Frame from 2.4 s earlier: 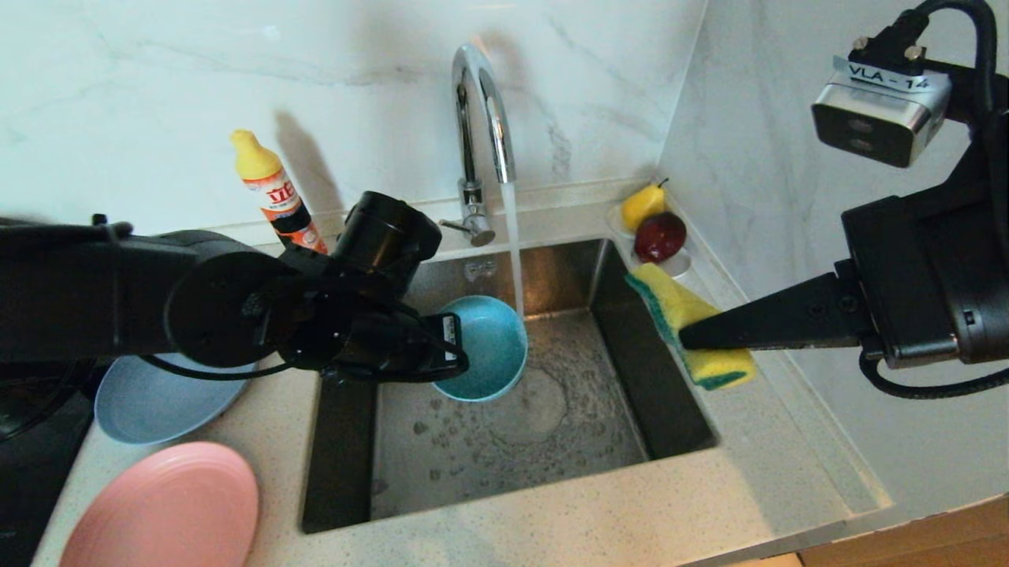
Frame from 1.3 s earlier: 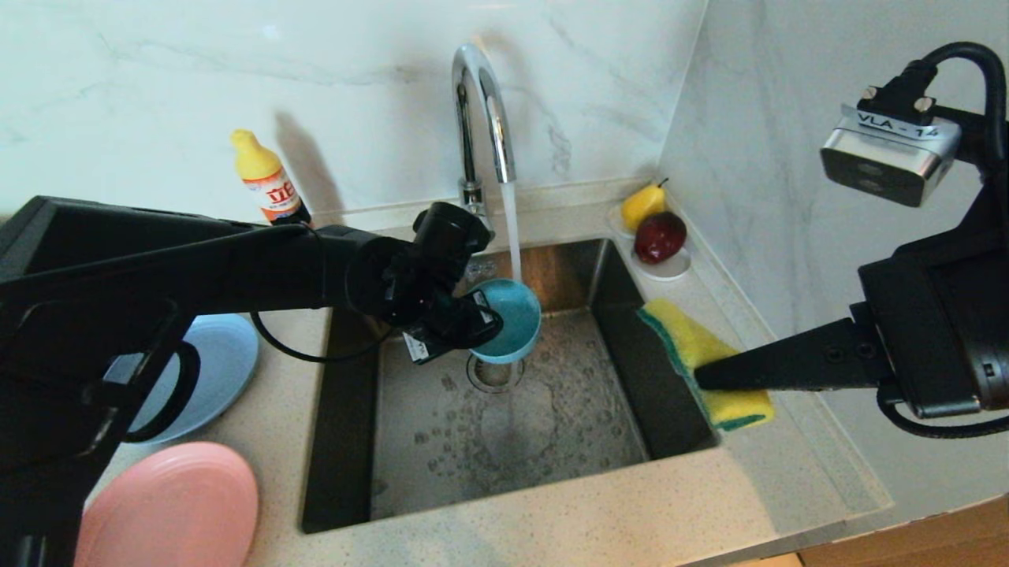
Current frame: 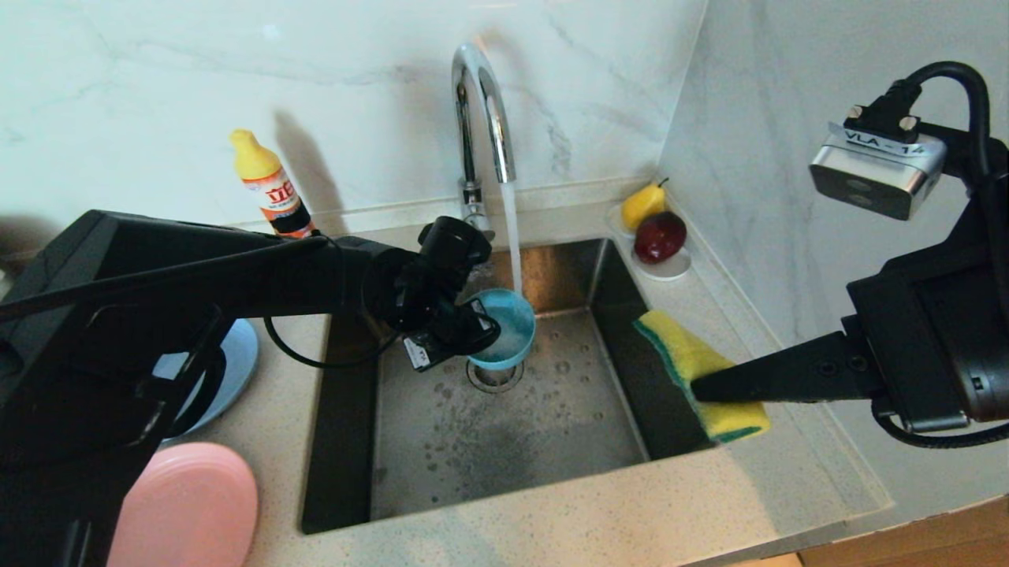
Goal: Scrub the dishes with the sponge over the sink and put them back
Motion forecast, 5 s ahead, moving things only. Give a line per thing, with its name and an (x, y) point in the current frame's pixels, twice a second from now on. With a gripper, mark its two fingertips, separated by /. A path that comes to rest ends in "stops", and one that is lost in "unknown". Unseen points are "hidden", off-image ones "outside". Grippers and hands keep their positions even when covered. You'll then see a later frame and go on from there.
teal bowl: (495, 329) (497, 331) (497, 338) (444, 269) (383, 189) (348, 104) (328, 75) (324, 85) (348, 173) (234, 219) (109, 253)
yellow and green sponge: (703, 376) (702, 378) (703, 379) (702, 384) (702, 389) (704, 379) (704, 380) (705, 395) (708, 394) stops
robot's left gripper: (461, 348)/(463, 347) (463, 348)/(465, 348) (464, 353)/(466, 352) (402, 314)/(404, 313) (345, 200)/(347, 199) (311, 115)/(313, 114) (298, 83)/(300, 82) (295, 91)/(298, 90) (317, 178)/(319, 177) (212, 254)/(215, 253) (70, 291)/(72, 289)
robot's right gripper: (697, 399)/(698, 399) (696, 401)/(697, 401) (697, 403)/(698, 403) (696, 405)/(697, 405) (696, 411)/(697, 411) (697, 397)/(698, 397) (699, 402)/(700, 402) (699, 418)/(700, 418) (702, 416)/(703, 416) (701, 416)/(702, 416) (709, 418)/(711, 418)

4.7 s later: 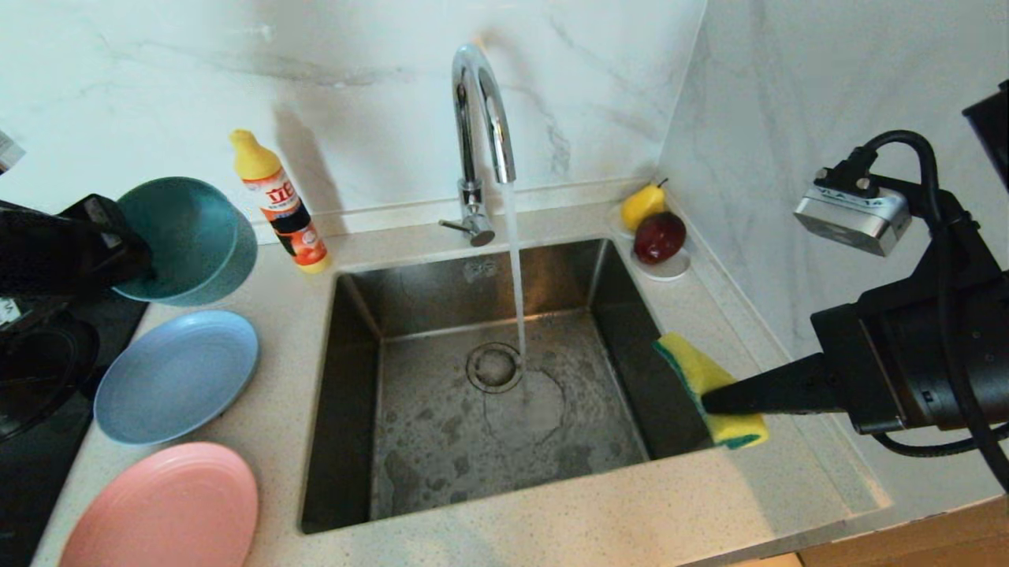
teal bowl: (181, 241) (62, 266) (12, 305) (2, 342) (3, 367) (3, 377) stops
yellow and green sponge: (713, 391) (712, 400) (700, 401) (698, 403) (700, 407) (700, 409) (696, 413) (697, 415) (700, 415) stops
robot's left gripper: (143, 280)/(146, 278) (18, 315)/(20, 313) outside outside outside outside outside outside outside outside/(4, 378) (25, 432)/(91, 399)
robot's right gripper: (706, 411)/(708, 411) (707, 420)/(709, 420) (693, 420)/(694, 420) (692, 424)/(694, 424) (695, 428)/(696, 428) (695, 431)/(696, 431) (690, 435)/(692, 435) (693, 438)/(694, 438) (696, 443)/(697, 443) stops

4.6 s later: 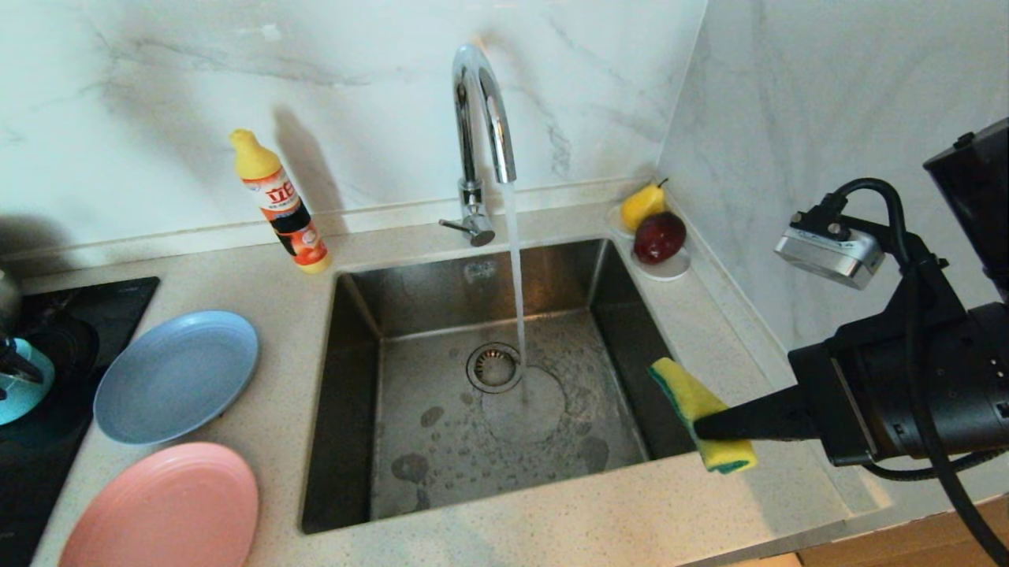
blue plate: (177, 376) (177, 376) (177, 376) (177, 376) (177, 376) (177, 376) (180, 373) (188, 350) (168, 310) (148, 251) (213, 207)
yellow and green sponge: (703, 416) (706, 419) (709, 422) (713, 424) (716, 428) (720, 431) (723, 430) (722, 433) (721, 430) stops
robot's left gripper: outside/(32, 380) (32, 442)/(103, 406) (62, 450)/(141, 408) (68, 443)/(148, 396) (82, 439)/(157, 388) (93, 436)/(168, 387) (107, 421)/(149, 393) (115, 390)/(118, 388) (89, 356)/(90, 355) (64, 288)/(64, 287) (134, 237)/(135, 237)
robot's right gripper: (698, 437)/(699, 437) (700, 443)/(702, 443) (704, 444)/(705, 444) (708, 447)/(709, 447) (710, 453)/(711, 453) (715, 454)/(716, 454) (721, 452)/(722, 452) (720, 455)/(722, 455) (719, 454)/(720, 454) (716, 449)/(717, 449) (715, 446)/(716, 446)

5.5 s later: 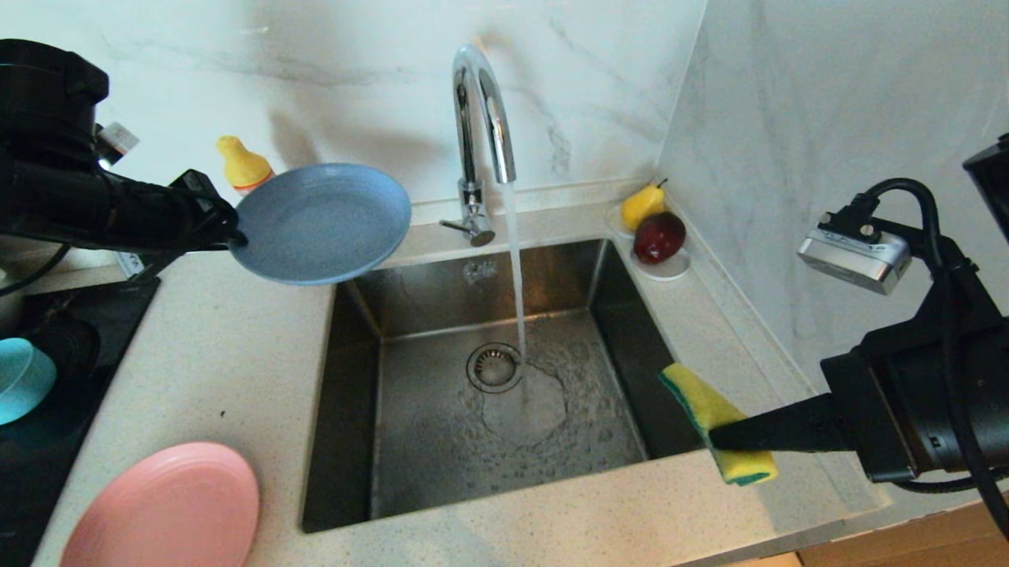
blue plate: (320, 224) (366, 243) (417, 274) (475, 296) (515, 316) (537, 344) (486, 324) (430, 263) (392, 227) (388, 240) (383, 252)
robot's left gripper: (237, 244)/(238, 244) (288, 257)/(289, 257) (337, 281)/(337, 281) (398, 295)/(399, 295) (446, 309)/(447, 309) (461, 331)/(462, 331) (413, 310)/(414, 310) (340, 248)/(342, 248) (286, 194)/(288, 194) (270, 175)/(272, 175) (274, 208)/(275, 208)

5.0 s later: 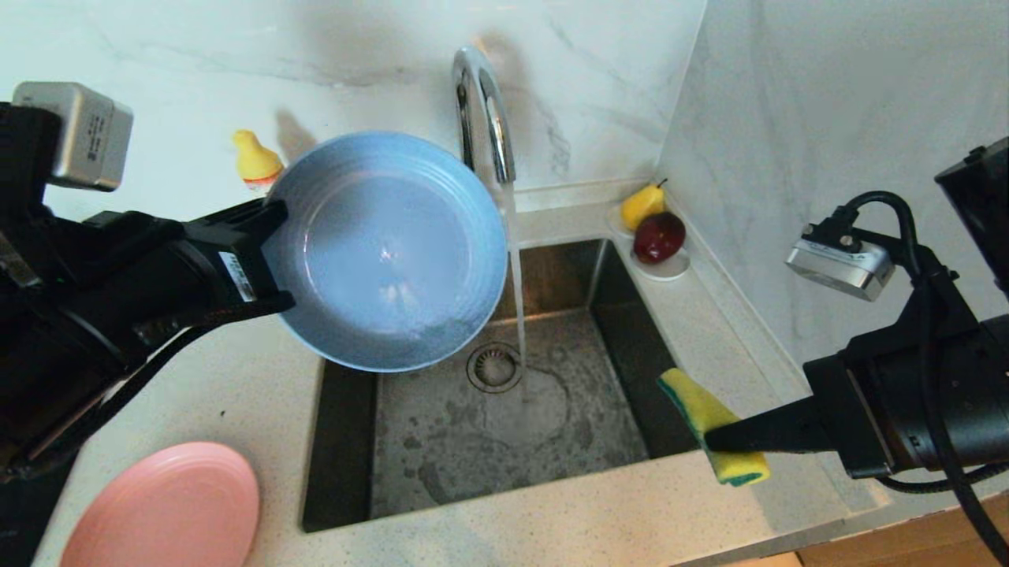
blue plate: (383, 252) (405, 395) (409, 461) (428, 459) (452, 442) (475, 425) (481, 419) (487, 413) (489, 418) (492, 426) (492, 432)
yellow and green sponge: (713, 427) (714, 418) (693, 411) (644, 411) (583, 417) (521, 423) (500, 436) (482, 450) (473, 454) (466, 443) (473, 420)
robot's left gripper: (274, 208)/(275, 208) (308, 325)/(309, 325) (314, 402)/(315, 402) (343, 370)/(344, 370) (378, 363)/(379, 363) (397, 354)/(398, 355) (409, 347)/(410, 348) (410, 347)/(411, 348) (414, 355)/(415, 356) (415, 360)/(416, 360) (413, 365)/(414, 365)
robot's right gripper: (709, 448)/(710, 448) (712, 444)/(713, 443) (697, 434)/(698, 434) (618, 430)/(620, 430) (533, 427)/(535, 427) (502, 446)/(504, 446) (487, 463)/(489, 463) (464, 473)/(466, 473) (453, 478)/(455, 478) (447, 466)/(449, 465) (460, 432)/(461, 432)

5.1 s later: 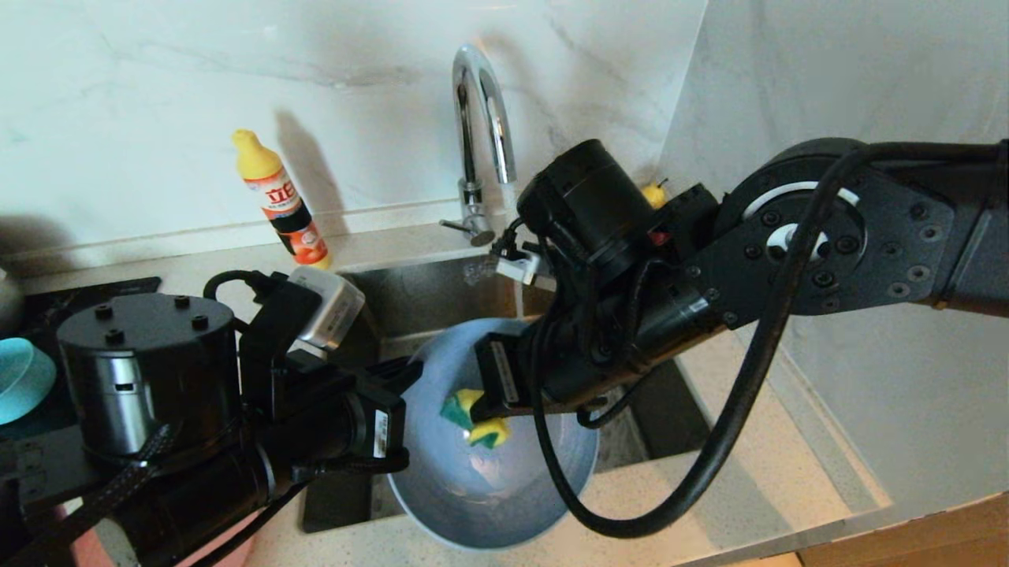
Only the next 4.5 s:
blue plate: (492, 433) (489, 427) (486, 415) (485, 401) (485, 398) (486, 406) (486, 416) (481, 423) (479, 411) (480, 400)
yellow and green sponge: (475, 417) (513, 391) (525, 410) (524, 449) (502, 464) (463, 457) (468, 413) (508, 368) (547, 381) (530, 438)
robot's left gripper: (412, 365)/(413, 365) (408, 359)/(409, 359) (401, 348)/(402, 349) (397, 330)/(398, 331) (399, 331)/(400, 331) (405, 340)/(406, 340) (401, 350)/(402, 350) (396, 356)/(397, 356) (392, 345)/(393, 345) (391, 331)/(392, 331)
robot's right gripper: (464, 426)/(466, 425) (505, 389)/(507, 389) (541, 412)/(543, 412) (539, 469)/(540, 469) (488, 507)/(490, 507) (444, 484)/(446, 484) (460, 418)/(462, 418) (507, 356)/(508, 356) (547, 387)/(549, 387) (531, 450)/(533, 450)

